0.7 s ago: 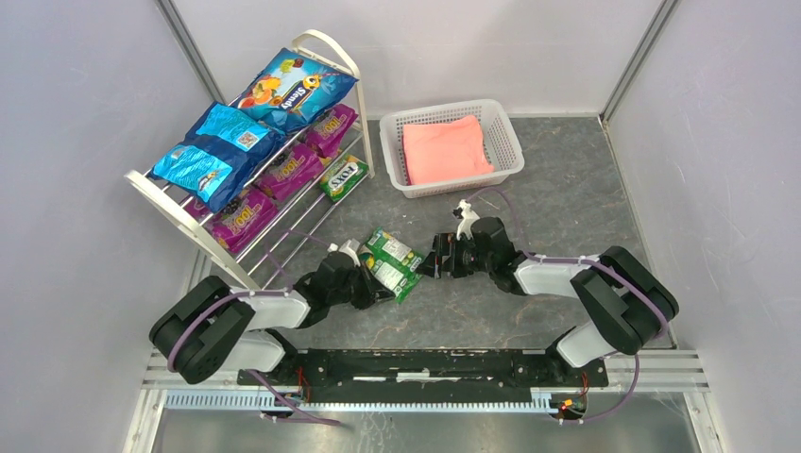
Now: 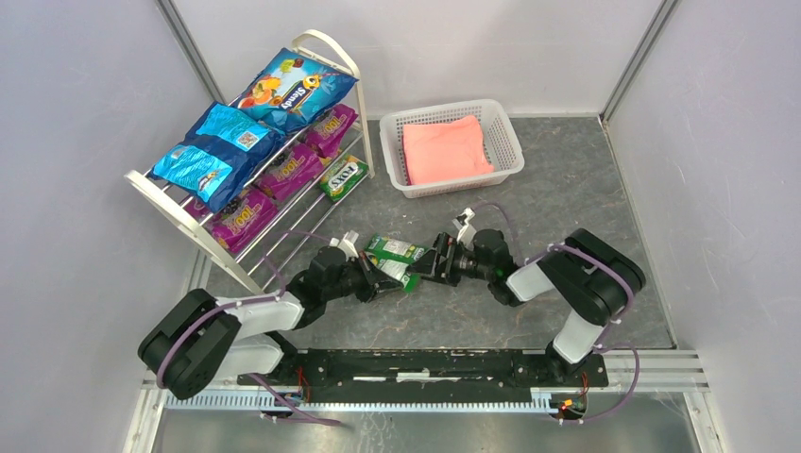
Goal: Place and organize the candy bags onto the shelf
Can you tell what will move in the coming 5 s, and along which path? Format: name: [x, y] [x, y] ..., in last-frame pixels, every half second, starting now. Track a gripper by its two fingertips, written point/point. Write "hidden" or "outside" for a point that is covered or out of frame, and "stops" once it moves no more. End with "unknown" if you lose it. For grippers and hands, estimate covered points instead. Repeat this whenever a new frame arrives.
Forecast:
green and white candy bag: [393, 263] [389, 266] [386, 269] [364, 269] [327, 225] [309, 211] [298, 205] [297, 205] [303, 208] stops
robot's left gripper: [402, 285]/[402, 285] [398, 293]/[398, 293] [388, 293]/[394, 289] [360, 242]/[374, 242] [304, 228]/[327, 234] [282, 230]/[308, 238] [278, 234]/[304, 242] [276, 233]/[303, 241] [276, 233]/[303, 241] [280, 233]/[307, 240] [278, 223]/[310, 231]
robot's right gripper: [407, 270]/[422, 277] [388, 265]/[397, 271] [388, 270]/[392, 272] [374, 272]/[375, 272] [338, 230]/[339, 231] [303, 202]/[304, 203] [293, 196]/[294, 196] [294, 196]/[296, 196] [298, 202]/[309, 205] [305, 217]/[323, 220] [366, 240]/[395, 231]

